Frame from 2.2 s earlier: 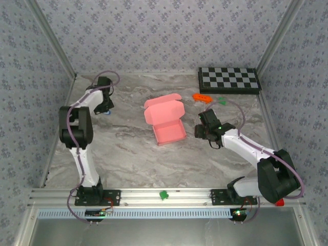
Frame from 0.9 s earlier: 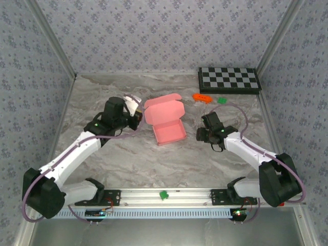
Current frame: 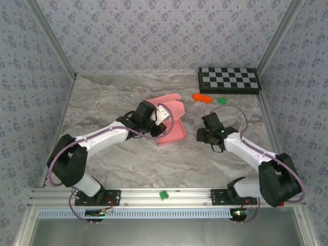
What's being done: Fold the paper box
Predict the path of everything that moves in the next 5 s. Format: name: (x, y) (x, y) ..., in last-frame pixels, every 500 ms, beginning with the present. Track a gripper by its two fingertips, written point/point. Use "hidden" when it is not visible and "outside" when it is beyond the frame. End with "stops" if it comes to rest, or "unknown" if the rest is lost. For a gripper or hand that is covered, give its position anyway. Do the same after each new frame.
small blue and white tag: (162, 134) hidden hidden (168, 135) stops
robot's left gripper: (165, 127)/(165, 127) (166, 130)/(166, 130) (168, 130)/(168, 130) (171, 131)/(171, 131) (171, 128)/(174, 131) (157, 111)/(163, 115) (133, 109)/(142, 110) (137, 117)/(147, 118) (142, 114)/(150, 114) (144, 113)/(150, 112) (147, 110)/(149, 110)
robot's right gripper: (201, 135)/(210, 137) (201, 135)/(210, 137) (201, 136)/(210, 137) (201, 137)/(211, 138) (201, 137)/(211, 138) (200, 134)/(210, 135) (191, 118)/(200, 117) (183, 108)/(191, 106) (180, 106)/(186, 104) (178, 107)/(184, 106) (180, 107)/(183, 106)

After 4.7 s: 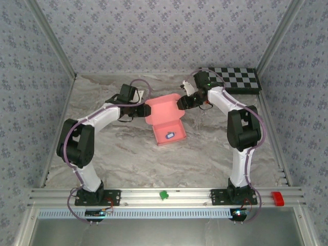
pink paper box: (166, 118) (168, 118) (170, 115) (169, 113) stops
small blue and white tag: (170, 135) (170, 135) (171, 132) (170, 129) stops
robot's left gripper: (145, 112)/(149, 112) (149, 110)/(150, 110) (152, 104)/(153, 104) (152, 100)/(152, 100) (149, 100)/(153, 100) (145, 95)/(154, 96) (149, 100)/(156, 100) (150, 96)/(156, 97) (152, 100)/(156, 100) stops
robot's right gripper: (179, 107)/(184, 106) (181, 107)/(184, 106) (185, 105)/(185, 105) (184, 104)/(185, 103) (185, 104)/(189, 103) (185, 103)/(194, 102) (184, 104)/(191, 103) (184, 103)/(190, 102) (184, 103)/(189, 103) (185, 102)/(189, 101) (186, 101)/(187, 101)

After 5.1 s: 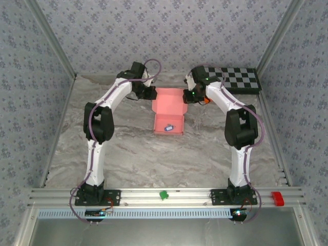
robot's left gripper: (154, 98)/(155, 98) (152, 96)/(152, 96) (151, 94)/(151, 94) (151, 94)/(151, 94) (150, 95)/(151, 95) (150, 97)/(152, 97) (150, 99)/(152, 99) (151, 99)/(153, 99) (152, 101)/(152, 101) (153, 103)/(153, 103) (153, 105)/(153, 105)
robot's right gripper: (186, 101)/(187, 101) (184, 98)/(184, 98) (182, 96)/(182, 96) (181, 96)/(182, 96) (181, 97)/(181, 97) (182, 99)/(182, 99) (181, 99)/(182, 99) (181, 100)/(182, 100) (181, 101)/(183, 101) (182, 104)/(183, 104) (182, 106)/(183, 106)

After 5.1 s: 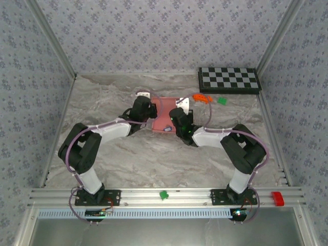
pink paper box: (166, 115) (166, 117) (166, 119) (166, 120) stops
robot's left gripper: (153, 106)/(153, 106) (152, 108)/(154, 108) (153, 110)/(154, 110) (152, 112)/(153, 112) (153, 113)/(153, 113) (152, 114)/(153, 114) stops
robot's right gripper: (182, 107)/(183, 107) (182, 109)/(183, 109) (182, 110)/(184, 110) (182, 113)/(184, 113) (181, 114)/(183, 114) (181, 117)/(183, 117) (181, 118)/(183, 118) (181, 119)/(182, 119) stops

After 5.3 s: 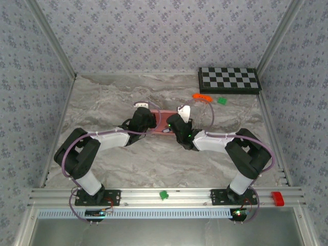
pink paper box: (166, 122) (164, 123) (163, 124) (161, 127) (160, 128) (160, 129) (160, 130) (161, 130) stops
robot's left gripper: (152, 116)/(152, 116) (152, 116)/(152, 116) (152, 117)/(152, 117) (150, 121)/(152, 121) (149, 126)/(150, 126) (149, 127)/(149, 127) (145, 129)/(148, 129) (137, 130)/(142, 130) (129, 125)/(135, 125) (144, 118)/(150, 118) (147, 122)/(153, 123)
robot's right gripper: (179, 117)/(180, 117) (179, 117)/(179, 117) (178, 120)/(178, 120) (178, 123)/(178, 123) (177, 126)/(178, 126) (177, 128)/(177, 128) (178, 130)/(178, 130) (178, 130)/(179, 130) (178, 130)/(179, 130) (178, 130)/(179, 130) (178, 133)/(183, 133)

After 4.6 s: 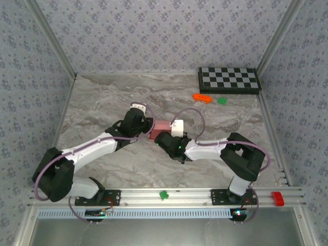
robot's left gripper: (145, 119)/(152, 120) (147, 123)/(153, 123) (147, 124)/(154, 124) (147, 124)/(154, 125) (147, 126)/(154, 126) (145, 130)/(153, 130) (146, 131)/(153, 131) (148, 135)/(154, 135) (139, 128)/(151, 129) (147, 118)/(158, 121) (153, 122)/(162, 124)
robot's right gripper: (178, 131)/(180, 131) (178, 133)/(183, 133) (181, 134)/(188, 134) (196, 135)/(203, 135) (187, 126)/(194, 126) (179, 129)/(186, 129) (178, 129)/(184, 129) (174, 123)/(181, 122) (181, 117)/(190, 116) (191, 135)/(200, 136) (190, 138)/(199, 139)

